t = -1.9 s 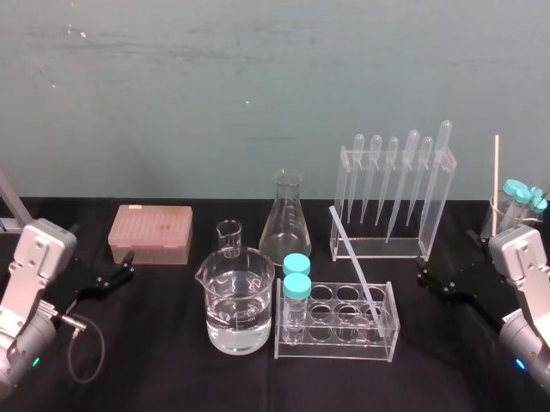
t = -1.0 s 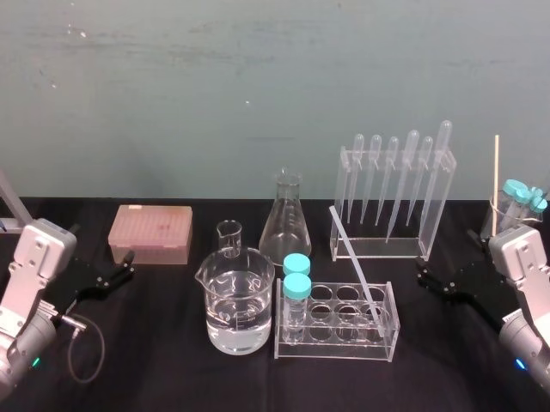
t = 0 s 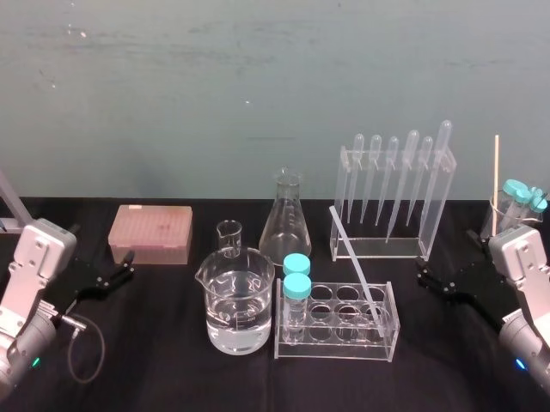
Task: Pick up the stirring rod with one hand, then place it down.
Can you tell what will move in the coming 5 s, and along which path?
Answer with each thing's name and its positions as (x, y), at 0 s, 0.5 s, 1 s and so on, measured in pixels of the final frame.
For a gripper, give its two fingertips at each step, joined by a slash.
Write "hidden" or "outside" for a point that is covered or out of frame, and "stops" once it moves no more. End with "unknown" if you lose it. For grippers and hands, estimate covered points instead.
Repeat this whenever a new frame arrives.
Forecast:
translucent stirring rod: (357, 271) (357, 271) (357, 271) (357, 271) (357, 271) (357, 271) (357, 271) (357, 271) (360, 271) (355, 251) (355, 218)
robot's right gripper: (417, 257)/(464, 233) (428, 233)/(478, 212) (372, 217)/(418, 190) (333, 240)/(368, 215) (322, 242)/(356, 217) (323, 242)/(356, 218) (325, 239)/(353, 219) (333, 234)/(346, 224) (341, 231)/(344, 229) (343, 220)/(346, 218) (335, 178)/(338, 175)

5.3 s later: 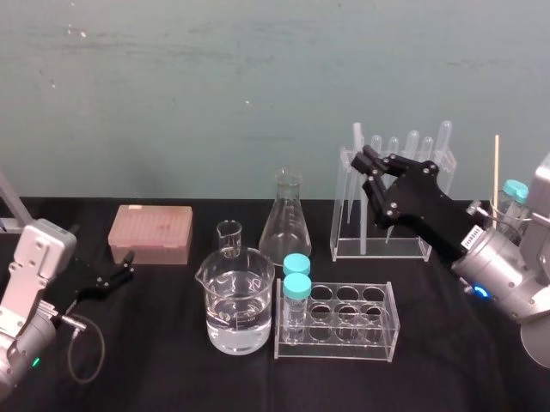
translucent stirring rod: (362, 189) (370, 196) (377, 203) stops
robot's right gripper: (356, 153)/(360, 150) (373, 170)/(376, 167) stops

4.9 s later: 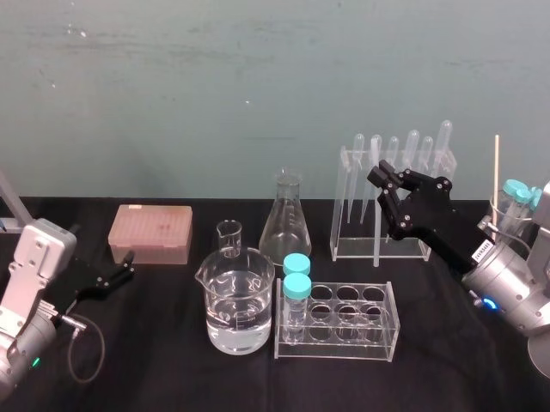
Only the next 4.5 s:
translucent stirring rod: (377, 203) (377, 203) (380, 217) (380, 229) (367, 239) (358, 261) (357, 265) (357, 268) (356, 273) (356, 273)
robot's right gripper: (372, 168)/(375, 165) (372, 168)/(375, 166) (373, 184)/(376, 181) (373, 195)/(375, 192) (358, 205)/(361, 202) (347, 225)/(349, 223) (344, 231)/(347, 228) (340, 232)/(348, 223) (331, 239)/(354, 215) (353, 202)/(390, 177)

